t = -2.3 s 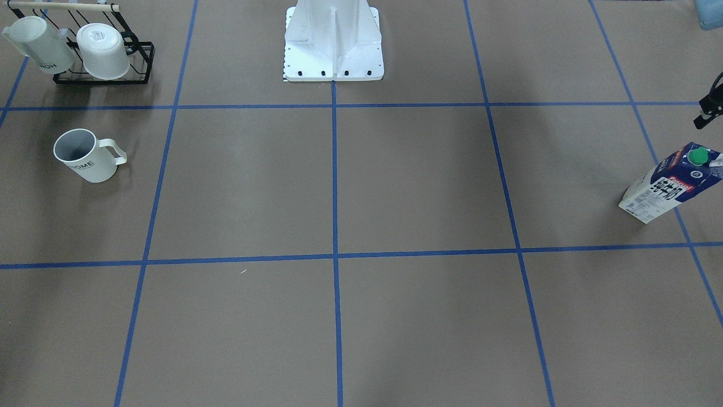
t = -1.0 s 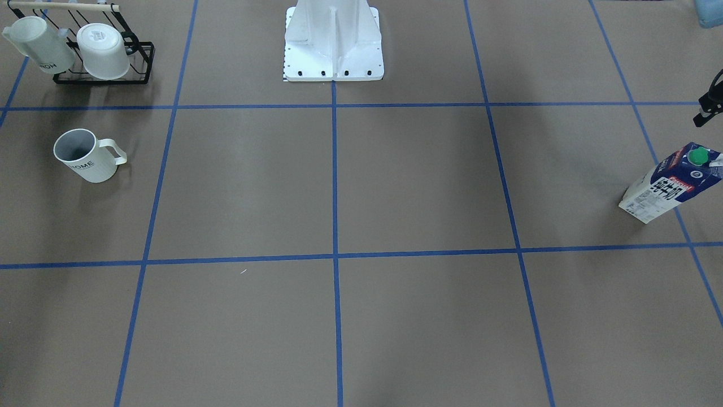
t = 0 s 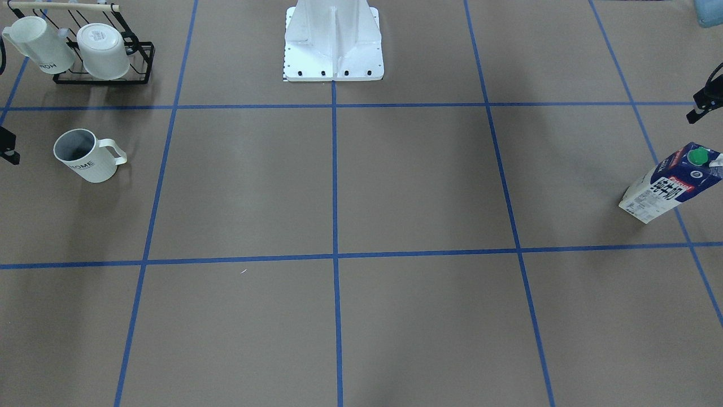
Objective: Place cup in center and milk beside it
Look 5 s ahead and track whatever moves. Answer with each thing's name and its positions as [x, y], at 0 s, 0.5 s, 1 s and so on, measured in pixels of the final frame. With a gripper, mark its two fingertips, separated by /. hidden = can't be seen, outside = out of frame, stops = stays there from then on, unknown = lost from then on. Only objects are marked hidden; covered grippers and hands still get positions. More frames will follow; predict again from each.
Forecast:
white mug with lettering: [88, 156] [88, 156] [88, 156] [88, 156] [88, 156] [140, 179] [197, 205] [253, 227] [305, 245] [332, 253] [334, 251]
robot's right gripper: [18, 162]/outside [50, 149]/[1, 159] [70, 143]/[24, 153] [75, 148]/[34, 157] [74, 153]/[44, 160] [75, 161]/[73, 161] [145, 196]/[143, 197] [246, 236]/[244, 237] [299, 255]/[297, 256] [312, 261]/[310, 262] [318, 255]/[316, 256]

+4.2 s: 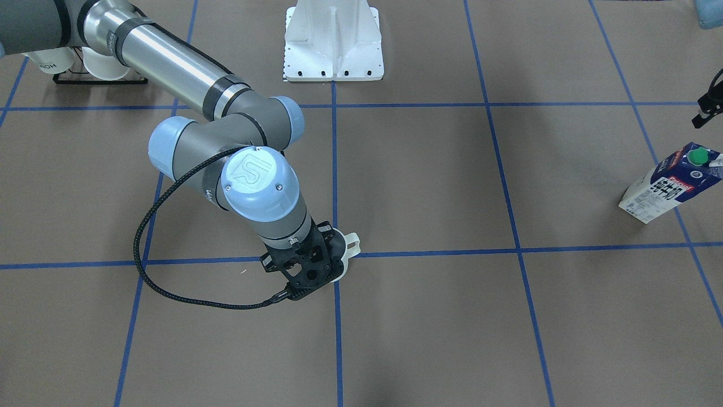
robot's left gripper: outside/[704, 122] outside/[706, 119] outside/[706, 120] outside/[715, 123] outside/[717, 132] outside/[709, 147] outside/[721, 157] outside outside/[719, 173] [721, 159]/[706, 185] [719, 162]/[704, 185]
robot's right gripper: [309, 261]/[307, 262] [316, 257]/[314, 258] [320, 254]/[317, 256] [336, 248]/[301, 269] [303, 250]/[259, 276] [283, 248]/[239, 273] [276, 244]/[232, 268] [206, 245]/[157, 266] [52, 232]/outside [13, 213]/outside [13, 211]/outside

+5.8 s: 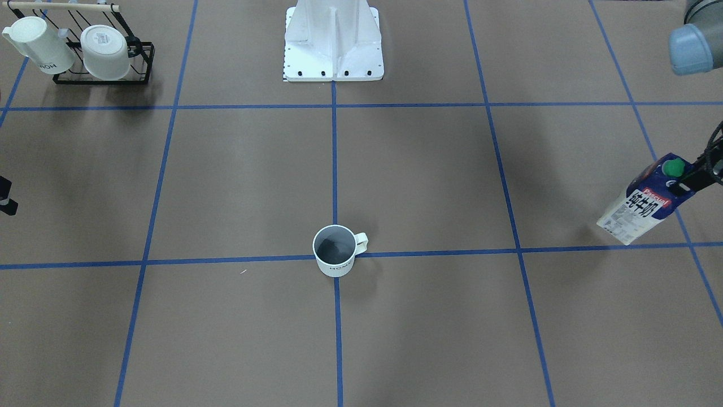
blue and white milk carton: [648, 198] [549, 205] [450, 211] [418, 208] [403, 203] [391, 199] [384, 201] stops
robot's left gripper: [691, 176]/[680, 190] [571, 199]/[551, 209] [467, 200]/[443, 207] [428, 188]/[403, 193] [416, 190]/[392, 191] [407, 187]/[382, 187] [403, 185]/[376, 185] [412, 182]/[364, 181] [489, 176]/[437, 175] [654, 178]/[597, 174] outside/[705, 167]
robot's right gripper: [13, 211]/outside [10, 211]/outside [2, 211]/outside outside outside outside outside outside outside outside outside

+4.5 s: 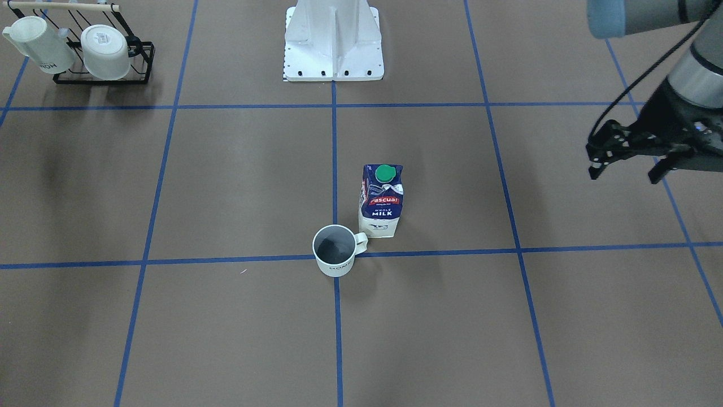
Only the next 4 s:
robot's left gripper: [661, 178]/[604, 174] outside/[707, 167] outside/[722, 144] outside/[720, 137] outside outside outside outside outside

